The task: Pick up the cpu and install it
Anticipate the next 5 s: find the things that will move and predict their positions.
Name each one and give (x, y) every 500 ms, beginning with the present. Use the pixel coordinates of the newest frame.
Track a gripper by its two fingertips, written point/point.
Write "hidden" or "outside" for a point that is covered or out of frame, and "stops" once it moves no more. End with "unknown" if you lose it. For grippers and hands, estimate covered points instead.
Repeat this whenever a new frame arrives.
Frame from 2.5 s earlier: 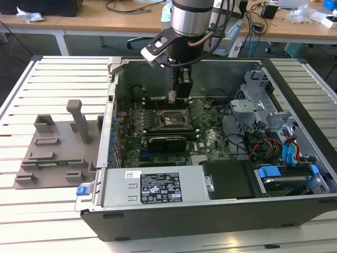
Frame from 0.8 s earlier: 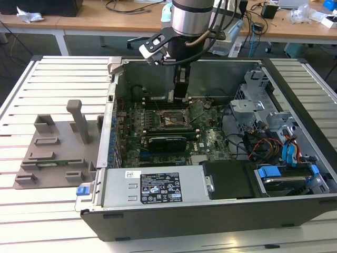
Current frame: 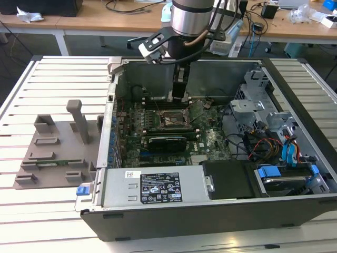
gripper: (176, 107)/(177, 96) (175, 107)/(178, 96) (176, 107)/(177, 96) (177, 108)/(176, 96) (178, 108)/(175, 96) (178, 108)/(175, 96) (178, 108)/(175, 97) (178, 110)/(175, 98) (178, 111)/(175, 100) stops

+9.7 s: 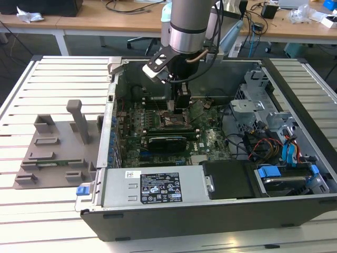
square silver CPU: (176, 106) (176, 106) (176, 106) (176, 106) (176, 107) (176, 108) (176, 109) (176, 109) (176, 110) (176, 112) (176, 113)
gripper: (176, 116)/(174, 104) (176, 116)/(174, 104) (176, 116)/(174, 105) (175, 117)/(174, 105) (175, 117)/(174, 106) (175, 118)/(174, 107) (175, 118)/(174, 107) (175, 119)/(174, 107) (175, 119)/(174, 108) (175, 119)/(174, 108) (175, 123)/(174, 112)

